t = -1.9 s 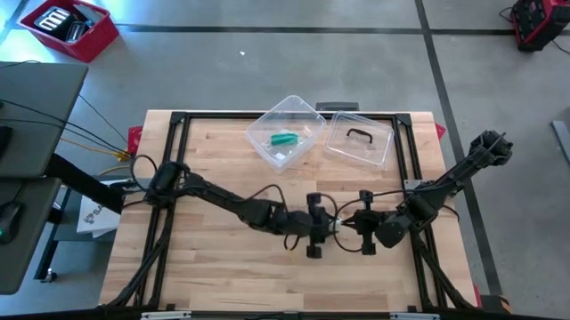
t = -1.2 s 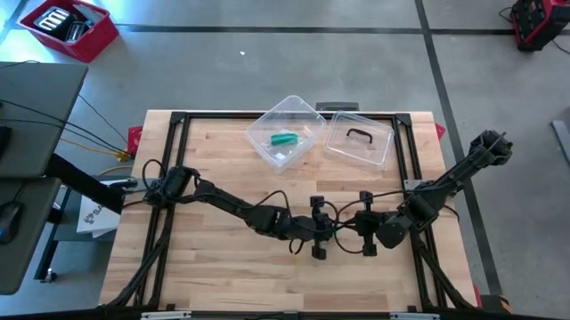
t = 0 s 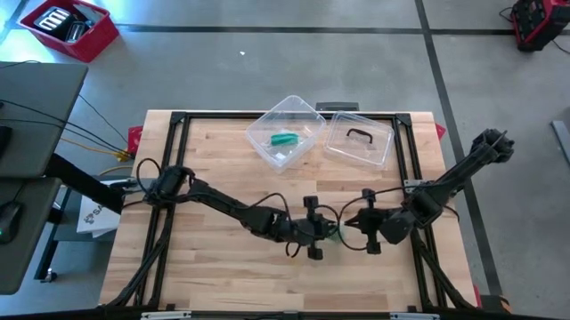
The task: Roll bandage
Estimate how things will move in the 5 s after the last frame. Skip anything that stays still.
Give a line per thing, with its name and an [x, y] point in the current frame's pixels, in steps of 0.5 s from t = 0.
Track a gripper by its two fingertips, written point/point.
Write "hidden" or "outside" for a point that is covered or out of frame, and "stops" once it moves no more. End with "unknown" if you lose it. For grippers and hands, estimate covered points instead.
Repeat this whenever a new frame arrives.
green bandage in clear bag: [331, 233] [321, 229] [318, 228] [315, 231] [313, 231] [313, 231] [311, 231] [314, 231] [316, 210] [315, 174] [297, 128]
robot's left gripper: [335, 223]/[335, 225] [310, 222]/[310, 223] [306, 221]/[306, 222] [308, 223]/[308, 224] [303, 223]/[303, 224] [299, 225]/[300, 227] [295, 227]/[295, 229] [299, 219]/[300, 230] [315, 217]/[315, 224] [303, 182]/[303, 182] [292, 107]/[292, 107]
robot's right gripper: [345, 225]/[345, 225] [351, 226]/[351, 226] [345, 232]/[345, 231] [329, 233]/[329, 221] [329, 227]/[329, 226] [331, 226]/[331, 226] [332, 226]/[332, 226] [332, 226]/[332, 226] [331, 227]/[331, 227] [342, 218]/[342, 208] [344, 182]/[346, 172]

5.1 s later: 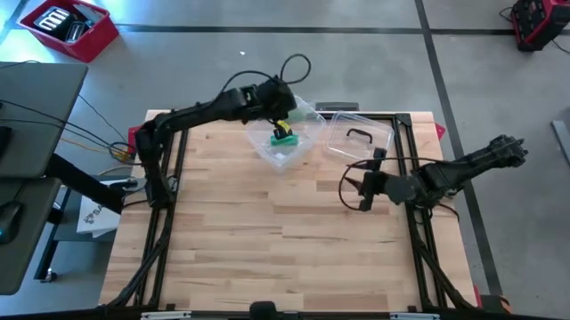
green bandage in clear bag: [293, 118] [292, 132] [290, 143] [279, 153] [271, 160] stops
clear plastic box: [286, 133] [286, 133] [286, 133] [274, 143] [265, 151] stops
clear lid with black handle: [359, 139] [359, 139] [359, 139] [359, 139] [358, 139] [353, 152] [338, 205] [330, 255] [327, 273] [323, 262] [322, 248]
teal rolled bandage: [284, 139] [284, 139] [284, 139] [273, 149] [264, 156] stops
robot's left gripper: [288, 109]/[288, 109] [284, 125]/[286, 131] [276, 118]/[280, 128] [255, 150]/[257, 157] [234, 147]/[235, 155] [268, 135]/[271, 143] [282, 185]/[284, 194] [302, 212]/[303, 221] [301, 238]/[300, 245] [282, 230]/[282, 235] [296, 221]/[296, 225]
robot's right gripper: [344, 177]/[346, 167] [340, 165]/[341, 155] [348, 141]/[352, 135] [342, 147]/[345, 141] [345, 152]/[348, 145] [345, 161]/[349, 155] [328, 213]/[329, 206] [320, 235]/[320, 225] [330, 267]/[324, 254] [322, 247]/[317, 235] [320, 243]/[314, 230]

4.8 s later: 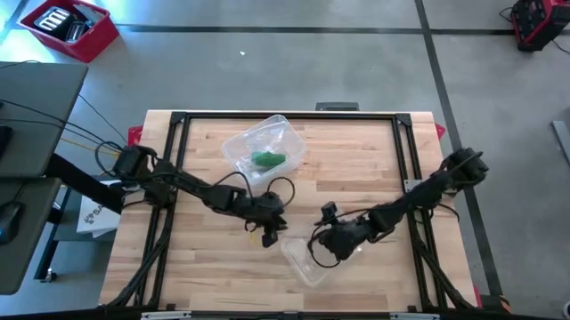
clear lid with black handle: [322, 250] [322, 246] [322, 244] [320, 244] [320, 245] [320, 248] [319, 249] [318, 251] [314, 243] [305, 223] [296, 202]
robot's left gripper: [286, 223]/[287, 227] [304, 226]/[305, 229] [305, 225]/[305, 228] [303, 226]/[303, 229] [302, 226]/[303, 229] [303, 226]/[303, 229] [303, 226]/[304, 229] [303, 225]/[304, 228] [303, 225]/[304, 228] [304, 223]/[305, 226] [286, 204]/[286, 208]
robot's right gripper: [319, 237]/[315, 225] [318, 240]/[313, 228] [315, 234]/[310, 223] [316, 239]/[314, 228] [316, 248]/[313, 235] [320, 243]/[315, 230] [323, 250]/[318, 238] [326, 260]/[320, 250] [318, 258]/[313, 246] [318, 247]/[317, 243] [316, 238]/[315, 237]

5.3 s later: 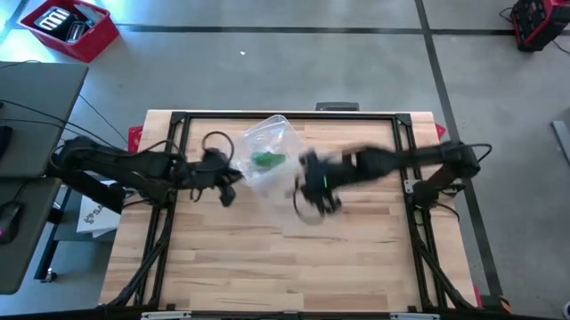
green bandage in clear bag: [271, 160] [273, 159] [276, 158] [285, 157] [285, 157] [285, 157] [286, 157] [289, 155] [292, 152] [293, 153] [288, 153]
clear plastic box: [265, 151] [267, 151] [271, 150] [281, 149] [281, 149] [281, 149] [283, 149] [286, 147] [289, 145] [289, 146] [284, 145]
clear lid with black handle: [290, 190] [280, 164] [273, 142] [277, 140] [280, 144] [281, 145] [283, 146] [286, 144] [289, 141] [289, 142] [284, 141]
teal rolled bandage: [264, 156] [266, 156] [270, 155] [280, 154] [280, 154] [280, 154] [281, 154] [284, 152] [287, 149] [288, 150] [283, 149]
robot's left gripper: [244, 174]/[246, 177] [218, 163]/[220, 164] [230, 139]/[230, 139] [237, 135]/[237, 135] [233, 127]/[233, 127] [241, 124]/[241, 124] [255, 134]/[255, 134] stops
robot's right gripper: [304, 193]/[303, 192] [283, 134]/[283, 133] [284, 137]/[283, 136] [278, 133]/[278, 131] [282, 137]/[281, 136] [283, 139]/[282, 138] [285, 142]/[284, 141] [291, 141]/[290, 138] [296, 130]/[294, 123] [283, 133]/[283, 131] [288, 122]/[288, 122]

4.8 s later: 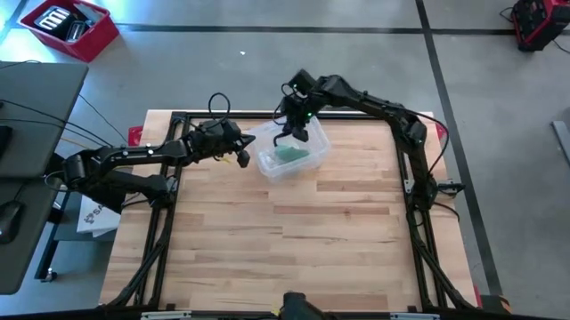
green bandage in clear bag: [293, 155] [280, 150] [272, 149] stops
clear plastic box: [289, 147] [277, 143] [269, 142] stops
clear lid with black handle: [289, 143] [277, 139] [268, 138] stops
teal rolled bandage: [288, 151] [275, 147] [268, 146] stops
robot's left gripper: [255, 137]/[255, 137] [244, 124]/[244, 124] [244, 116]/[244, 116] [244, 118]/[244, 118] [223, 138]/[223, 138] [227, 161]/[227, 161] [228, 166]/[228, 166] [229, 173]/[229, 173] [229, 174]/[229, 174] [221, 161]/[221, 161] [221, 159]/[221, 159]
robot's right gripper: [283, 133]/[283, 133] [304, 135]/[304, 135] [295, 137]/[295, 137] [299, 121]/[299, 121] [330, 137]/[330, 137] [347, 161]/[347, 161] [351, 170]/[351, 170] [349, 177]/[349, 177] [357, 196]/[357, 196] [364, 199]/[364, 199] [362, 199]/[362, 199]

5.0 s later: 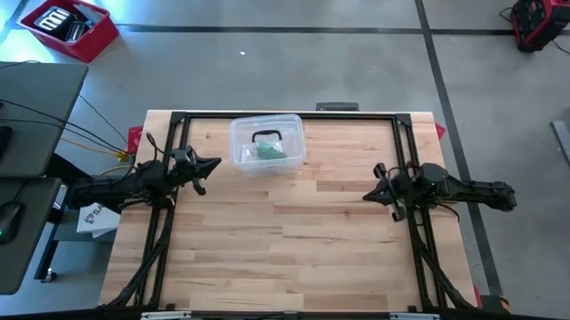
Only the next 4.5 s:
robot's left gripper: [221, 159]/[221, 159] [221, 159]/[221, 159] [221, 159]/[221, 159] [222, 160]/[222, 160] [222, 161]/[222, 161] [224, 190]/[224, 190] stops
robot's right gripper: [362, 199]/[362, 199] [362, 199]/[362, 199] [357, 170]/[357, 170] [352, 185]/[352, 185] stops

